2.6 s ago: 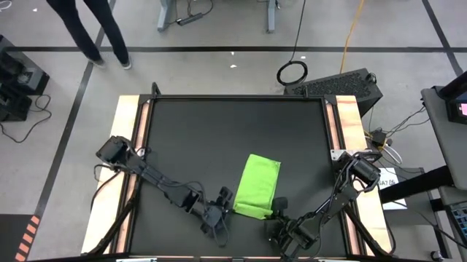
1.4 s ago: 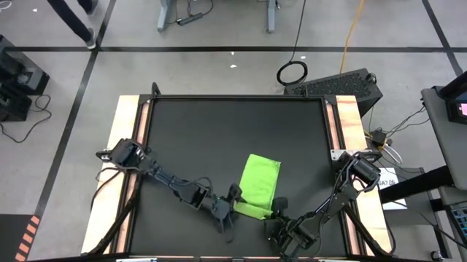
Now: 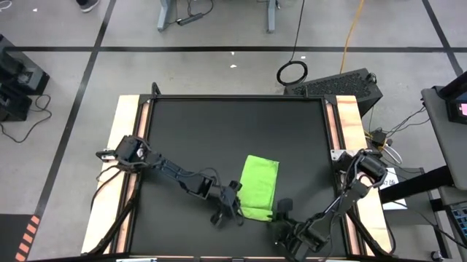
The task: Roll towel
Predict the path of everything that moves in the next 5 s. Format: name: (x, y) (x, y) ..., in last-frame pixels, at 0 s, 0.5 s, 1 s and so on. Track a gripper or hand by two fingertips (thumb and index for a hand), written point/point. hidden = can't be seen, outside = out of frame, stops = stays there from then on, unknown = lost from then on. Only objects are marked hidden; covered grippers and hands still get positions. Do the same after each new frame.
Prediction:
green towel: (257, 188) (257, 188) (257, 188) (256, 188) (256, 190) (257, 192) (257, 194) (257, 196) stops
left gripper: (238, 207)/(237, 206) (239, 208)/(237, 207) (240, 213)/(239, 210) (240, 213)/(239, 210) (240, 215)/(238, 212) (241, 219)/(237, 215) (240, 221)/(236, 217) (239, 221)/(237, 218) (238, 221)/(237, 218) (237, 221)/(236, 219) (234, 221)/(233, 218)
right gripper: (267, 216)/(269, 215) (263, 223)/(265, 221) (260, 223)/(263, 218) (264, 220)/(266, 214) (266, 219)/(267, 213) (266, 218)/(267, 214) (265, 218)/(267, 216) (265, 220)/(267, 218) (264, 222)/(266, 220) (263, 224)/(265, 222) (260, 227)/(262, 226)

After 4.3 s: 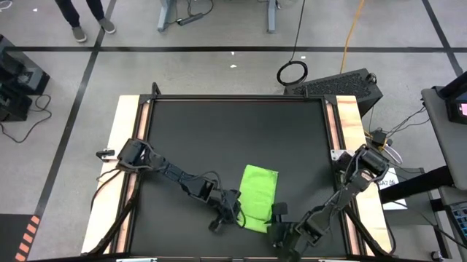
left gripper: (238, 221)/(237, 219) (235, 221)/(235, 219) (234, 219)/(233, 217) (235, 221)/(233, 217) (239, 224)/(244, 213) (240, 212)/(241, 209) (237, 213)/(237, 211) (232, 218)/(232, 216) (232, 218)/(231, 216) (232, 216)/(231, 214) (233, 214)/(232, 212)
right gripper: (264, 223)/(266, 221) (261, 226)/(263, 224) (261, 225)/(263, 223) (262, 223)/(263, 220) (263, 223)/(264, 218) (261, 228)/(264, 221) (260, 229)/(262, 223) (257, 232)/(259, 230) (256, 230)/(258, 228) (257, 227)/(259, 224) (257, 224)/(259, 219)

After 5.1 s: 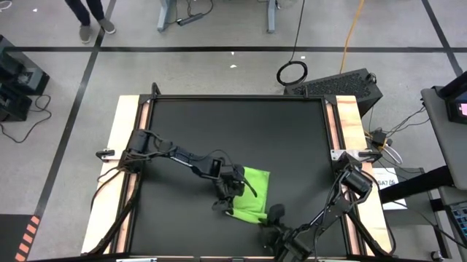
green towel: (250, 195) (250, 195) (251, 196) (252, 196) (252, 196) (252, 196) (252, 196) (249, 198) (245, 199) (242, 202) (239, 203)

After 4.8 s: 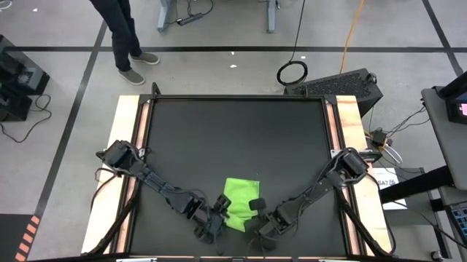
green towel: (240, 203) (238, 202) (233, 199) (228, 199) stops
left gripper: (229, 218)/(228, 215) (226, 218)/(225, 215) (225, 213)/(224, 212) (225, 211)/(224, 210) (225, 211)/(224, 210) (225, 212)/(224, 210) (218, 209)/(218, 205) (200, 196)/(199, 193) (197, 193)/(196, 191) (199, 193)/(198, 192) (201, 189)/(200, 188)
right gripper: (251, 220)/(253, 217) (247, 215)/(249, 213) (243, 210)/(244, 207) (241, 209)/(242, 206) (244, 206)/(245, 198) (259, 198)/(259, 183) (273, 192)/(271, 179) (277, 189)/(277, 177) (262, 191)/(261, 180) (242, 196)/(241, 184) (233, 198)/(229, 188)
passerby's hand: outside outside outside outside outside outside outside outside outside (68, 8)/(64, 10) (96, 12)/(93, 16)

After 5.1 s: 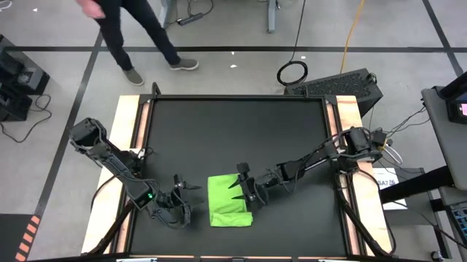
green towel: (228, 201) (227, 201) (227, 201) (228, 198) (232, 180) (234, 178) (234, 178) (235, 179) (236, 181) stops
left gripper: (201, 188)/(201, 187) (202, 188)/(202, 187) (203, 187)/(203, 187) (205, 187)/(204, 186) (206, 186)/(206, 186) (214, 186)/(213, 185) (225, 197)/(226, 186) (227, 199)/(228, 190) (227, 198)/(226, 194) (224, 197)/(223, 195) (226, 202)/(225, 200)
right gripper: (231, 199)/(228, 188) (232, 200)/(229, 190) (233, 201)/(230, 192) (235, 198)/(232, 189) (241, 180)/(239, 173) (246, 187)/(242, 177) (248, 196)/(246, 187) (246, 191)/(245, 183) (244, 182)/(242, 176) (244, 179)/(242, 174) (245, 178)/(244, 173)
passerby's hand: (103, 13)/(101, 17) (159, 9)/(156, 14) (215, 6)/(211, 10) (260, 3)/(255, 7) outside outside (429, 2)/(425, 5) outside outside outside outside

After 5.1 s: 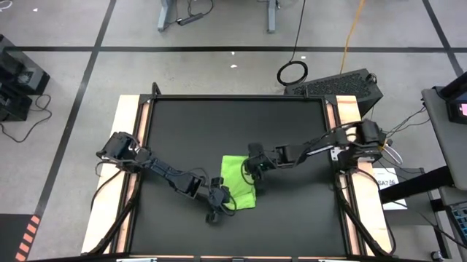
right gripper: (246, 178)/(244, 172) (251, 196)/(247, 184) (250, 206)/(247, 194) (250, 206)/(248, 198) (252, 204)/(252, 202) (255, 205)/(255, 202) (255, 205)/(255, 202) (255, 204)/(255, 202) (254, 204)/(255, 202) (254, 205)/(256, 202) (257, 205)/(256, 198)

